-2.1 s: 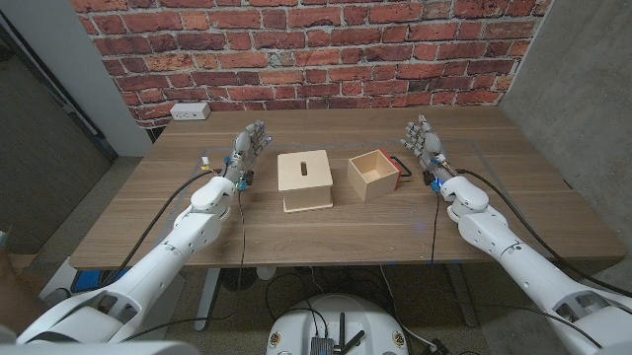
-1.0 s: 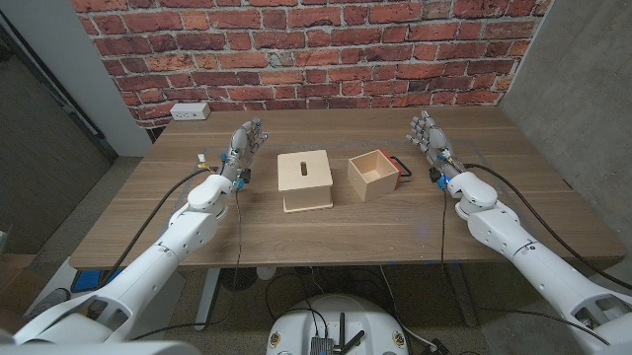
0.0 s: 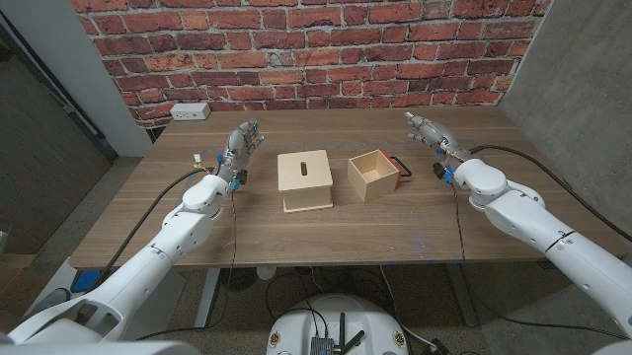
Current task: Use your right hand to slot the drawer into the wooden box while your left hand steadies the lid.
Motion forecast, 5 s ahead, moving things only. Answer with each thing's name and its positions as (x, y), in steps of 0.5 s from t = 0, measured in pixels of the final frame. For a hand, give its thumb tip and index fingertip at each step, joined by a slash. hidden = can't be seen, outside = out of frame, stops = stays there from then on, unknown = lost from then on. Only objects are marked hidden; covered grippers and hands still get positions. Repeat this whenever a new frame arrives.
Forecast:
right hand: (409, 135)/(407, 114) (402, 134)/(406, 119) (394, 133)/(405, 124) (388, 134)/(403, 129) (383, 139)/(401, 134) (378, 145)/(399, 138) (375, 151)/(397, 142) (375, 157)/(397, 148) (376, 162)/(398, 154) (377, 163)/(398, 157) (379, 163)/(397, 159)

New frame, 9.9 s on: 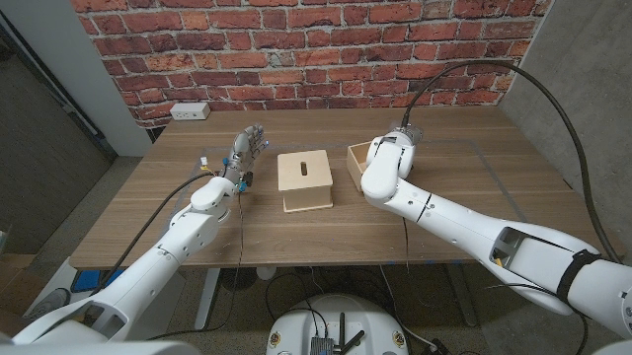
wooden drawer with red front and black handle: (373, 167) (370, 168) (365, 169) (362, 172) stops
left hand: (268, 143)/(261, 126) (267, 142)/(261, 125) (267, 140)/(260, 124) (266, 140)/(259, 124) (266, 140)/(258, 125) (267, 141)/(260, 126) (266, 146)/(260, 129) (265, 143)/(264, 126) (265, 139)/(269, 124) (268, 140)/(276, 128) (273, 147)/(280, 135)
right hand: (387, 157)/(400, 155) (385, 158)/(398, 156) (380, 160)/(393, 157) (377, 163)/(390, 161) (374, 164)/(387, 162) (371, 165)/(384, 164) (370, 165)/(383, 164) (370, 165)/(382, 164) (371, 166)/(384, 165) stops

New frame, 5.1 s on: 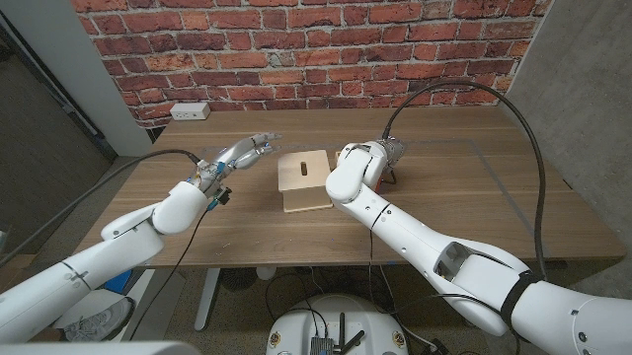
left hand: (275, 149)/(281, 136) (283, 161)/(285, 146) (285, 171)/(291, 156) (287, 179)/(293, 165) (289, 181)/(295, 172) (291, 182)/(296, 173) stops

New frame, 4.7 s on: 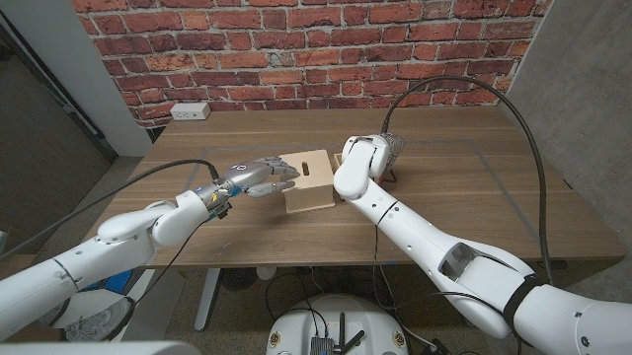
wooden drawer with red front and black handle: (358, 175) (355, 175) (352, 175) (350, 175) (349, 175) (348, 175) (347, 175) (346, 175) (344, 175) (340, 175) (338, 175)
right hand: (373, 166)/(386, 165) (370, 166)/(383, 165) (367, 166)/(380, 165) (365, 165)/(379, 164) (364, 164)/(377, 163) (362, 164)/(376, 163) (361, 163)/(375, 163) (360, 163)/(374, 163) (358, 163)/(371, 163) (354, 163)/(369, 163) (352, 163)/(367, 163)

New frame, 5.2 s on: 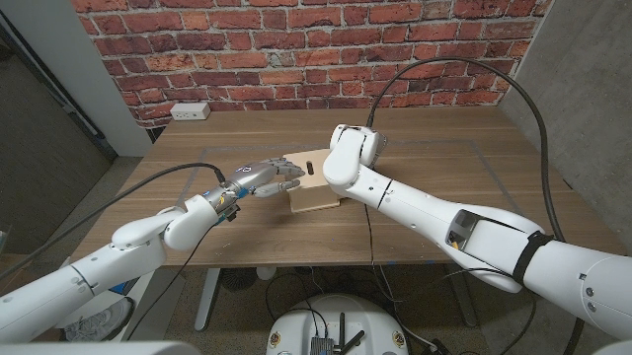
right hand: (352, 163)/(366, 163) (350, 161)/(367, 161) (349, 159)/(368, 158) (349, 156)/(369, 155) (349, 153)/(370, 153) (351, 151)/(371, 153) (353, 148)/(372, 153) (356, 149)/(374, 155) (358, 146)/(373, 157) (362, 144)/(372, 156) (365, 145)/(372, 155)

